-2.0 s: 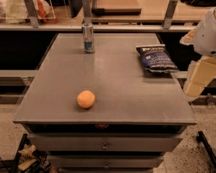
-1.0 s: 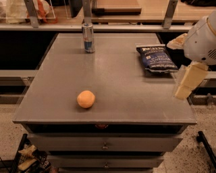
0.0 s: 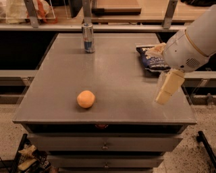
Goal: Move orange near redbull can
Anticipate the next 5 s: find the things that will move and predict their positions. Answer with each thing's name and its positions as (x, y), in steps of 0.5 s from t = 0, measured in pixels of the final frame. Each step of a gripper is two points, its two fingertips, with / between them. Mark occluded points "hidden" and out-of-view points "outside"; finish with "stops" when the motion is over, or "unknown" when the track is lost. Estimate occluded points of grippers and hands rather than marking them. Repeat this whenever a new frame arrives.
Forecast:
orange: (86, 99) (86, 99) (86, 99) (86, 99) (86, 99) (86, 99) (86, 99) (86, 99) (87, 98) (91, 91) (98, 74)
robot gripper: (156, 105)/(145, 53) (135, 103)/(127, 53) (117, 103)/(108, 54) (114, 106)/(105, 57) (109, 111)/(98, 62) (102, 116)/(90, 69) (97, 120)/(83, 73) (88, 113)/(80, 85) (86, 108)/(80, 89) (88, 100)/(84, 84) (96, 84)/(92, 68)

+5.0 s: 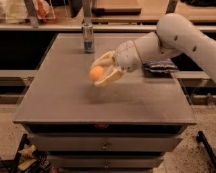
orange: (98, 74) (100, 71) (105, 64) (110, 57) (115, 50) (112, 48) (109, 45) (105, 43) (101, 43) (99, 44) (97, 45)
robot gripper: (96, 84)/(92, 68) (98, 80)/(95, 64) (101, 73)/(100, 58) (106, 65)/(106, 51) (111, 57)/(113, 45) (108, 55)/(110, 43) (104, 52)/(107, 41) (100, 50)/(104, 39) (96, 49)/(100, 39) (94, 50)/(98, 40) (92, 51)/(97, 41)

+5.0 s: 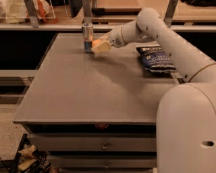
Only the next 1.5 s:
robot gripper: (92, 51)/(97, 41) (92, 51)/(97, 41) (92, 50)/(97, 41) (92, 56)/(103, 36)

